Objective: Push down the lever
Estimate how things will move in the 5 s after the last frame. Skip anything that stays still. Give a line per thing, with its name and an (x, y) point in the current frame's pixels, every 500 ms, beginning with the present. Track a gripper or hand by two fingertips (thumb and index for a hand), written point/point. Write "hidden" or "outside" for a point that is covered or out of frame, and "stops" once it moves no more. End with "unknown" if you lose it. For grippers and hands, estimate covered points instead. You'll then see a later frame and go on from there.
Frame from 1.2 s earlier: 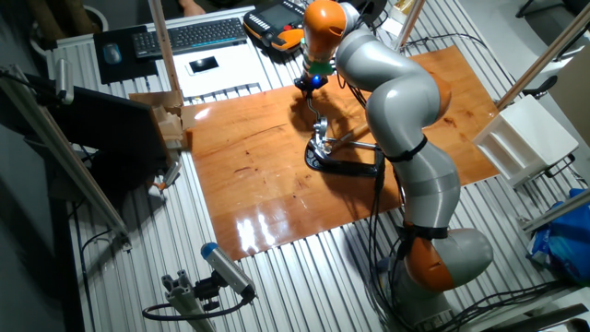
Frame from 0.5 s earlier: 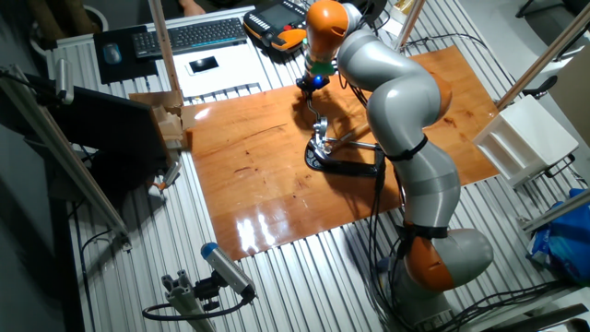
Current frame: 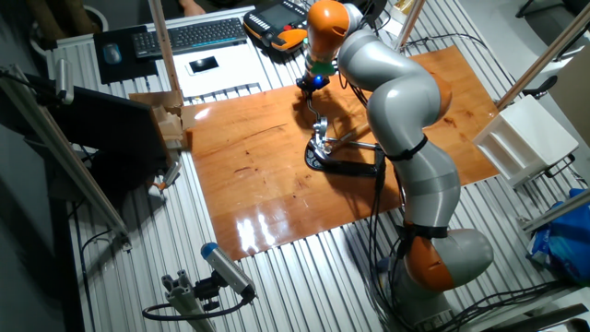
gripper: (306, 95)/(306, 95) (307, 95)/(307, 95) (307, 91)/(307, 91) (309, 88)/(309, 88) (316, 86)/(316, 86) (321, 85)/(321, 85) stops

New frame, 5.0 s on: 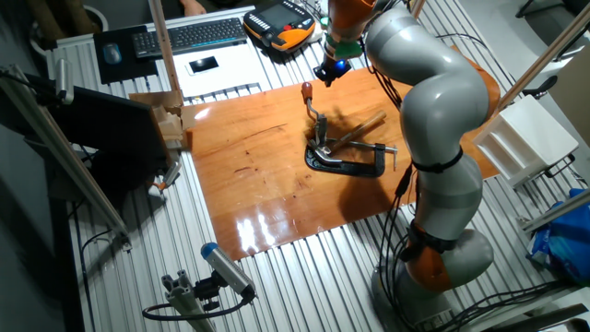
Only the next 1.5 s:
human hand: outside outside (250, 12)/(247, 23) (222, 16)/(220, 26)

